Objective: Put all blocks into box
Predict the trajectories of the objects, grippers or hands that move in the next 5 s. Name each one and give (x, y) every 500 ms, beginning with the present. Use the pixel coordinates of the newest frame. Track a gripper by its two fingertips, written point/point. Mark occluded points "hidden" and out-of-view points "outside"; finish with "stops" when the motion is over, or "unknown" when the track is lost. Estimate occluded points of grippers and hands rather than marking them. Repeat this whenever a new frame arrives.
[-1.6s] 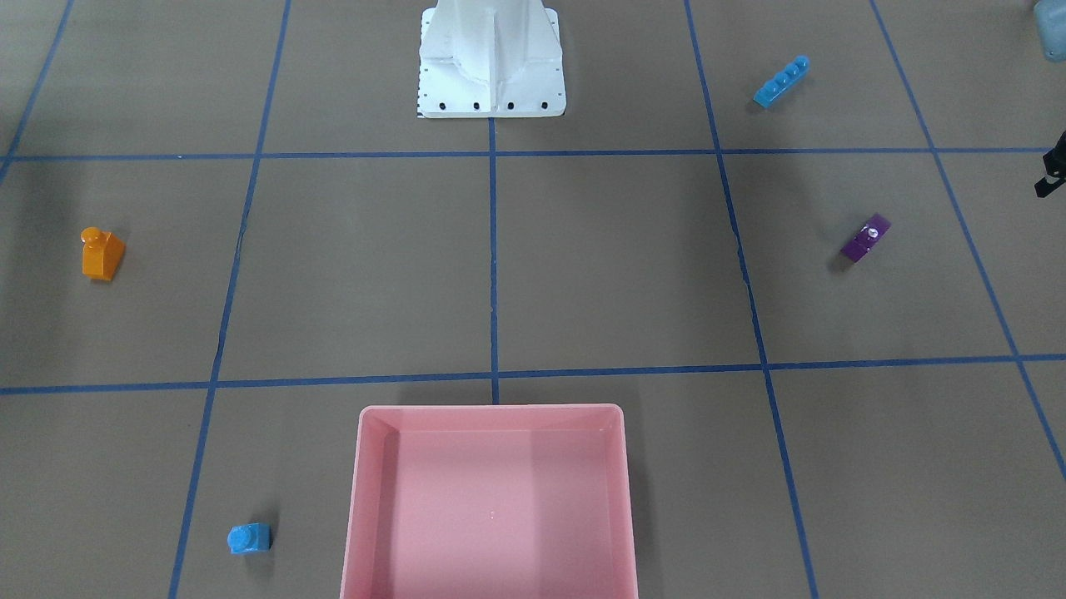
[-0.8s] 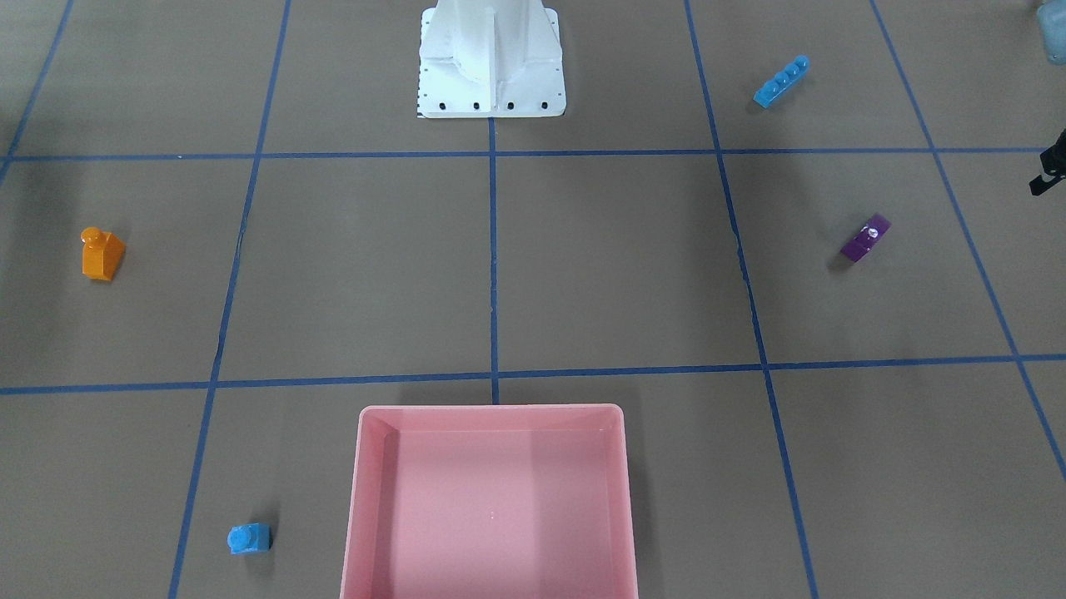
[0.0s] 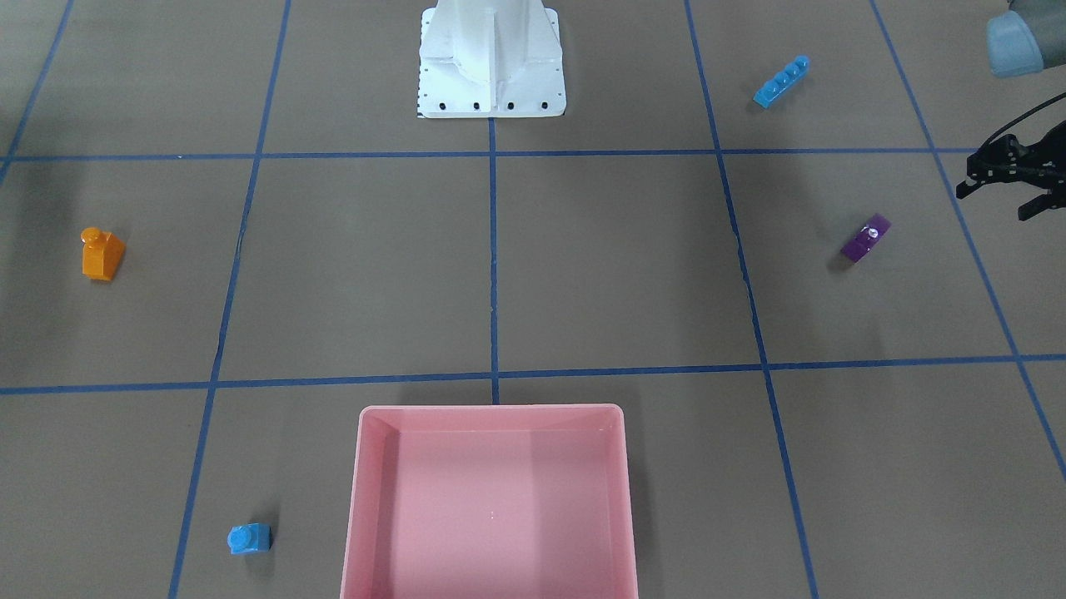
orange block: (102, 255) (102, 255) (103, 254) (116, 251) (175, 276) (280, 329) (374, 377) (447, 414) (472, 440) (478, 460) (478, 463)
purple block: (864, 238) (864, 238) (864, 238) (864, 238) (864, 238) (864, 238) (864, 238) (863, 239) (796, 260) (704, 293) (625, 368)
robot's left gripper: (1018, 216)/(960, 195) (1000, 218)/(944, 195) (999, 218)/(942, 195) (989, 222)/(933, 198) (938, 240)/(884, 211) (912, 244)/(861, 214) (898, 250)/(853, 221) (882, 249)/(852, 231) (832, 259)/(814, 248) (711, 303)/(688, 293) (617, 406)/(590, 400)
robot's right gripper: outside (76, 273)/(14, 285) (123, 270)/(63, 272) (129, 265)/(99, 267) (157, 267)/(135, 268) (275, 338)/(251, 336) (401, 401)/(375, 397) (471, 438)/(446, 432) (484, 453)/(457, 446) (462, 491)/(394, 470) (273, 534)/(207, 509)

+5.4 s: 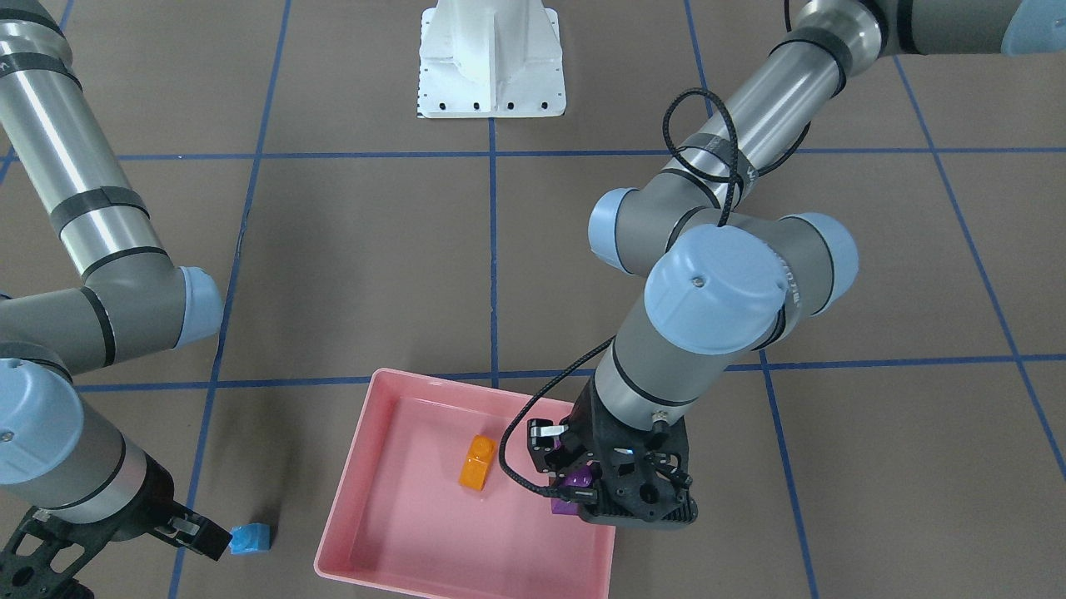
purple block: (575, 486) (548, 512) (522, 538) (503, 556) stops
small blue block: (248, 539) (238, 542) (227, 544) (255, 535) (371, 500) (431, 486) (425, 484) stops
robot's left gripper: (584, 490)/(554, 486) (571, 511)/(490, 506) (565, 511)/(481, 505) (590, 474)/(508, 464) (720, 365)/(656, 346) (793, 253)/(738, 234) (832, 183)/(780, 163) (835, 143)/(789, 120) (808, 113)/(768, 87) (792, 95)/(756, 71) (790, 79)/(777, 70)
robot's right gripper: (221, 552)/(158, 523) (262, 551)/(208, 521) (258, 548)/(227, 530) (227, 576)/(204, 562) (391, 521)/(365, 507) (464, 491)/(407, 465) (324, 380)/(251, 366) (100, 249)/(28, 249) (27, 191)/outside (18, 184)/outside (16, 183)/outside

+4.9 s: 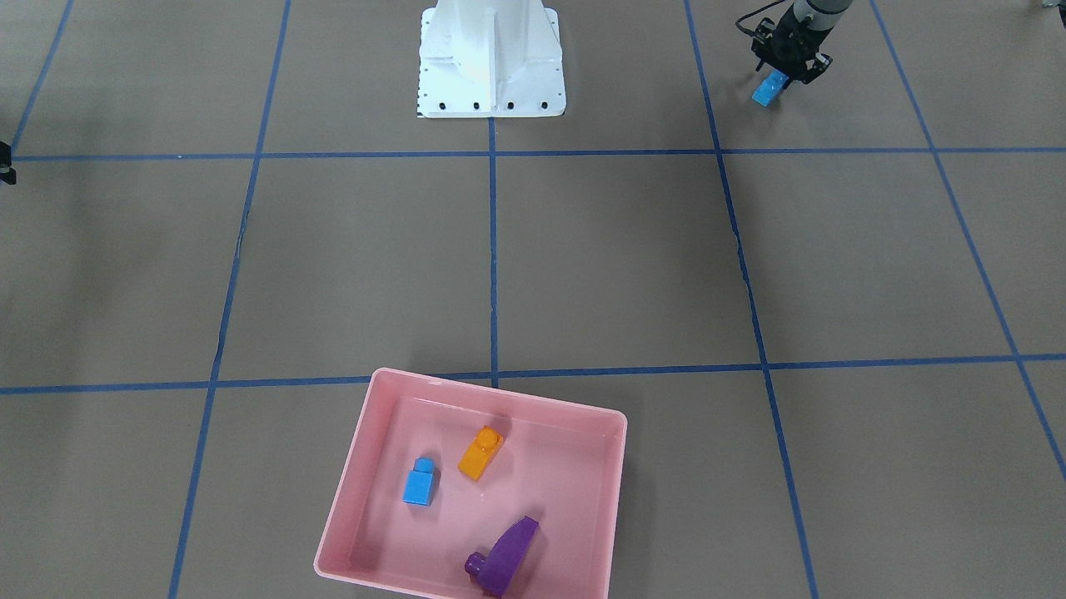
orange block: (481, 453) (481, 453) (481, 453) (481, 453) (481, 453) (481, 453) (481, 453) (477, 447) (471, 439) stops
long blue block: (778, 82) (761, 83) (719, 106) (657, 169) (593, 254) (545, 351) (498, 447) (478, 487) (466, 512) (455, 534) (455, 534)
robot's left gripper: (787, 84)/(769, 72) (784, 78)/(772, 71) (714, 116)/(701, 107) (652, 174)/(635, 166) (612, 231)/(594, 224) (567, 277)/(546, 272) (513, 402)/(489, 401) (509, 484)/(481, 486) (554, 472)/(474, 475) (609, 411)/(535, 409) (715, 390)/(636, 380)
robot's right gripper: (17, 184)/outside outside outside outside outside outside outside outside outside outside (22, 349)/outside

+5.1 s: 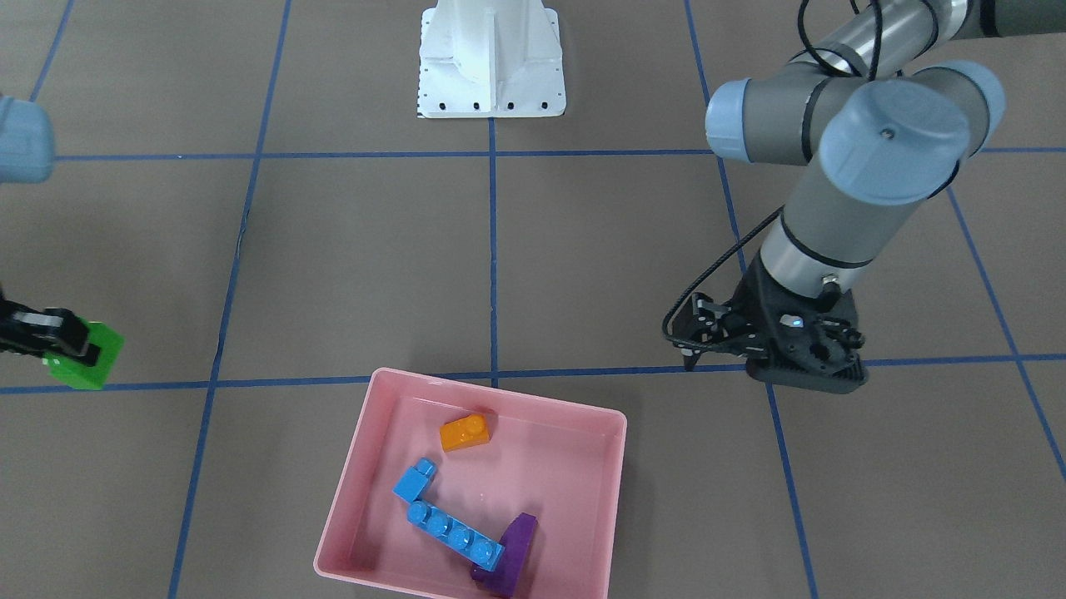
green block: (83, 356) (293, 402) (407, 462) (472, 476) (505, 483) stops
robot's left gripper: (761, 381)/(682, 368) (953, 358)/(872, 339) outside/(984, 313) outside/(1028, 286) outside outside outside outside outside outside outside
robot's right gripper: (93, 360)/(66, 360) (343, 399)/(316, 395) (422, 465)/(389, 457) (312, 452)/(240, 437) (26, 348)/outside outside outside outside outside outside outside

